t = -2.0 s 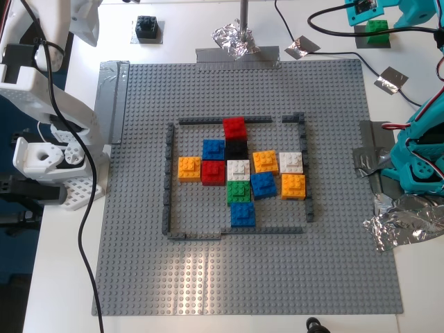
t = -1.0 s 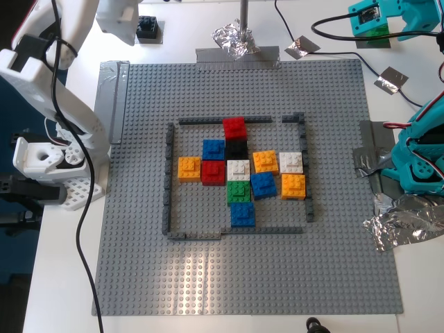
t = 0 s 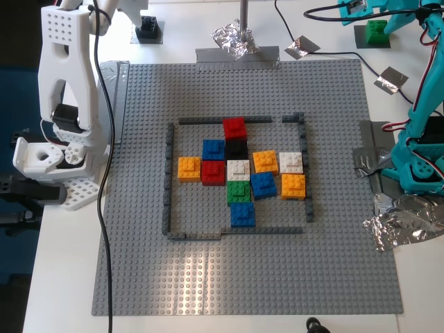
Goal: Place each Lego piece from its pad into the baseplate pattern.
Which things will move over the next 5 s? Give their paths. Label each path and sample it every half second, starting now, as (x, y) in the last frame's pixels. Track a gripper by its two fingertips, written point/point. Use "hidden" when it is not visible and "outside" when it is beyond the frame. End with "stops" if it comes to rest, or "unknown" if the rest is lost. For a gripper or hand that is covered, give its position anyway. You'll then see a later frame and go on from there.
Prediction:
black Lego brick: (146, 27) (147, 27) (148, 27) (148, 26) (148, 26) (148, 26) (144, 14) (144, 32) (145, 83) (162, 118) (182, 136)
green Lego brick: (377, 32) (377, 32) (377, 32) (375, 29) (374, 29) (371, 33) (357, 30) (341, 35) hidden (293, 105) (295, 134)
left gripper: (139, 28)/(145, 8) (143, 24)/(148, 9) (144, 25)/(149, 11) (145, 24)/(150, 12) (146, 26)/(150, 14) (146, 27)/(151, 15) (141, 14)/(147, 4) (138, 32)/(146, 21) (137, 80)/(149, 73) (153, 115)/(167, 112) (174, 133)/(188, 132)
right gripper: (385, 33)/(381, 11) (383, 35)/(379, 14) (380, 36)/(378, 18) (378, 32)/(376, 17) (377, 29)/(375, 17) (374, 33)/(372, 22) (363, 31)/(359, 19) (349, 36)/(343, 25) (326, 58)/(318, 49) (308, 90)/(297, 81) (304, 130)/(291, 124)

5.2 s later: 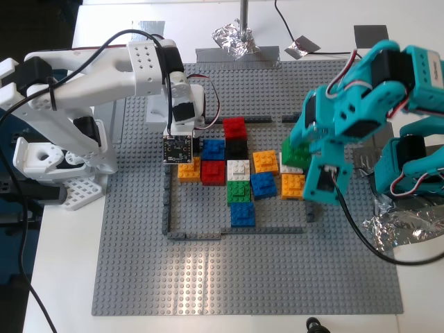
green Lego brick: (296, 153) (303, 182) (302, 198) (297, 204) (296, 206) (295, 209) stops
left gripper: (181, 139)/(194, 139) (184, 145)/(197, 144) (185, 146)/(199, 146) (178, 136)/(192, 133) (160, 109)/(173, 100) (143, 82)/(154, 68) (121, 58)/(129, 41) (110, 45)/(114, 28) (107, 37)/(110, 19) (109, 36)/(112, 17) (110, 38)/(114, 18)
right gripper: (305, 148)/(291, 144) (311, 176)/(297, 173) (309, 192)/(294, 190) (305, 198)/(289, 196) (303, 201)/(288, 199) (301, 204)/(286, 202) (300, 206)/(285, 204) (300, 204)/(275, 200) (302, 174)/(272, 166) (312, 110)/(290, 94) (336, 69)/(321, 50)

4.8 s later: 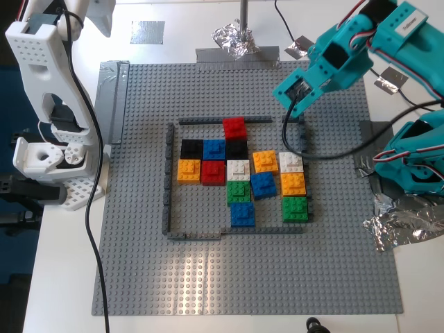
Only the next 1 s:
right gripper: (325, 76)/(307, 56) (353, 59)/(342, 41) (381, 42)/(376, 27)

